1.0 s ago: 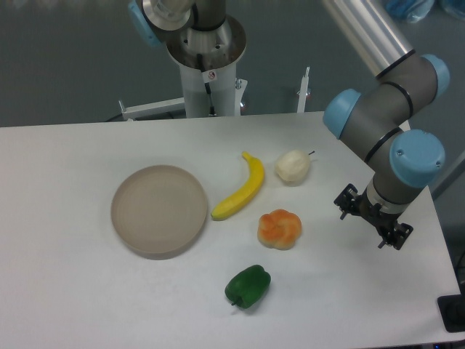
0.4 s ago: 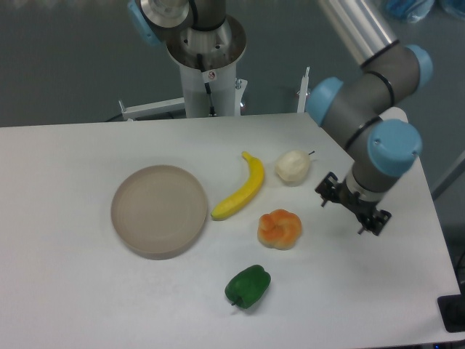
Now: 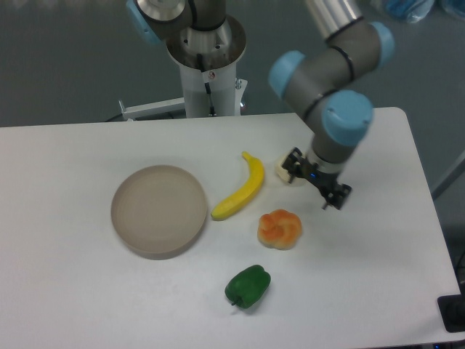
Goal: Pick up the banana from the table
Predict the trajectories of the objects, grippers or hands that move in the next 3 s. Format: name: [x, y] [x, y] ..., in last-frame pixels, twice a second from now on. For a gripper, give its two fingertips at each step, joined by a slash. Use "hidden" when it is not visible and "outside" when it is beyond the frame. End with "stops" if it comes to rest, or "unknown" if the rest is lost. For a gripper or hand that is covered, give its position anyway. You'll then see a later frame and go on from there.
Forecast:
yellow banana: [243, 190] [243, 190] [243, 190] [243, 191] [245, 193] [253, 193] [283, 204]
gripper: [325, 205]/[293, 181] [292, 191]/[261, 170] [267, 199]/[235, 181] [262, 199]/[234, 182] [251, 193]/[249, 192] [261, 194]/[261, 194] [292, 204]/[292, 204]

